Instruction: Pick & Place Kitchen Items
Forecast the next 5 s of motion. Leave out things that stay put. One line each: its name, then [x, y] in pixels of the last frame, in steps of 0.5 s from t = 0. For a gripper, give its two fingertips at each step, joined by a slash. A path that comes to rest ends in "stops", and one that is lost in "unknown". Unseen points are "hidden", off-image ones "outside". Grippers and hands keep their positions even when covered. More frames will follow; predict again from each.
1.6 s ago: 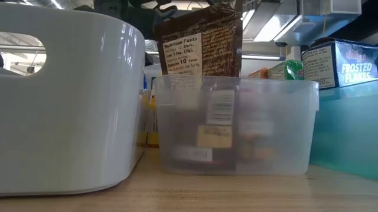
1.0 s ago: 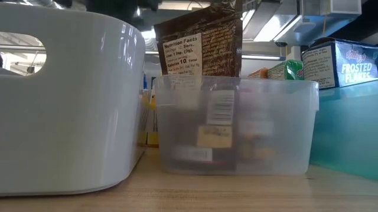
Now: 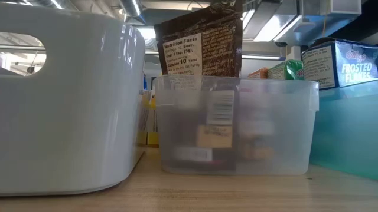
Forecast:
robot's left gripper: outside outside [94, 43]/[73, 35] [97, 59]/[76, 52] [100, 59]/[77, 51] [108, 61]/[84, 53] [113, 63]/[79, 51] [122, 40]/[93, 30] outside [107, 9]/[85, 1] [118, 28]/[106, 21]

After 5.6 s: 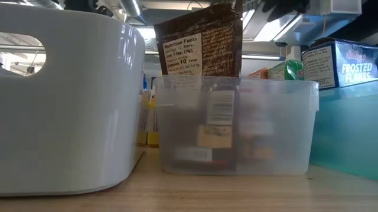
robot's left gripper: [116, 37]/[107, 32] [116, 28]/[107, 22] [116, 28]/[107, 22] [120, 24]/[113, 18] [120, 21]/[112, 13] [120, 22]/[112, 13] [116, 25]/[107, 16] stops
robot's right gripper: [264, 12]/[268, 21] [304, 43]/[314, 47] [325, 43]/[333, 48] [354, 42]/[363, 49] [342, 38]/[355, 41] [321, 31]/[332, 32] [338, 65]/[350, 69] [342, 89]/[354, 93] [354, 92]/[365, 94] [354, 99]/[362, 100] [349, 111]/[355, 113]

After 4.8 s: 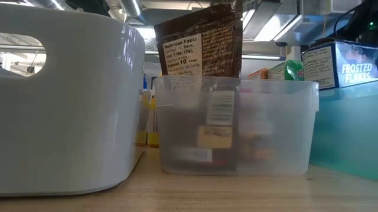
robot's left gripper: [115, 24]/[106, 15] [113, 26]/[104, 16] [115, 29]/[106, 20] [122, 36]/[112, 29] [133, 31]/[124, 26] [134, 33]/[127, 26] [139, 29]/[134, 21] [144, 36]/[139, 28] [144, 38]/[140, 31] [144, 38]/[140, 31] [144, 35]/[138, 26]
robot's right gripper: [352, 111]/[358, 112] [347, 102]/[350, 103] [356, 70]/[358, 70] [360, 47]/[350, 51] [368, 75]/[351, 76] [341, 68]/[324, 66] [348, 96]/[329, 96] [336, 114]/[320, 110] [340, 116]/[323, 112] [344, 126]/[326, 123] [334, 133]/[317, 128]

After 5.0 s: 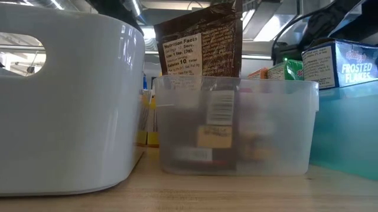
small tan food box: hidden hidden hidden hidden hidden hidden [246, 56] [235, 44] [229, 35] stops
robot's left gripper: [144, 35]/[138, 26] [143, 29]/[134, 19] [142, 26]/[132, 15] [142, 26]/[132, 14] [141, 27]/[132, 15] [148, 34]/[145, 24] [189, 36]/[192, 24] [205, 38]/[208, 32] [207, 35]/[209, 28] [205, 38]/[208, 32] [204, 36]/[209, 31]
robot's right gripper: [334, 133]/[317, 128] [327, 132]/[317, 129] [320, 128]/[318, 127] [309, 117]/[307, 116] [289, 95]/[287, 94] [273, 72]/[271, 71] [260, 38]/[259, 36] [250, 37]/[249, 35] [246, 34]/[244, 32] stops

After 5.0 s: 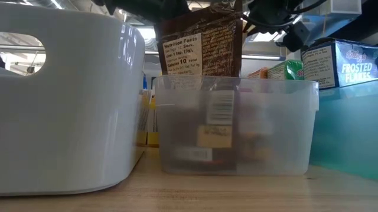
small tan food box: [229, 35] [222, 32] [215, 27] [207, 22] [205, 20] [203, 19] [202, 18] [201, 16] [200, 15] [196, 11] [186, 5]
robot's left gripper: [204, 36]/[209, 31] [202, 23]/[209, 3] [197, 32]/[202, 7] [197, 32]/[201, 5] [199, 28]/[202, 1] [201, 22]/outside [202, 20]/outside [202, 16]/[204, 3] [203, 14]/[204, 6] [202, 10]/[203, 2] outside
robot's right gripper: [245, 34]/[244, 32] [244, 30]/[242, 28] [230, 19]/[228, 17] [222, 16]/[221, 14] [219, 16]/[217, 14] [219, 16]/[217, 14] [218, 17]/[216, 14] [215, 17]/[213, 15] [219, 18]/[216, 11] [242, 14]/[241, 5] [276, 16]/[278, 13]

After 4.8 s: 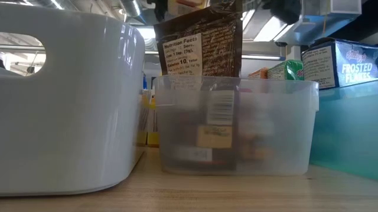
small tan food box: [189, 6] [182, 3] [179, 1] hidden hidden hidden hidden hidden hidden hidden hidden
robot's right gripper: [263, 6]/outside [291, 16]/[289, 20] outside outside outside outside outside outside outside outside outside

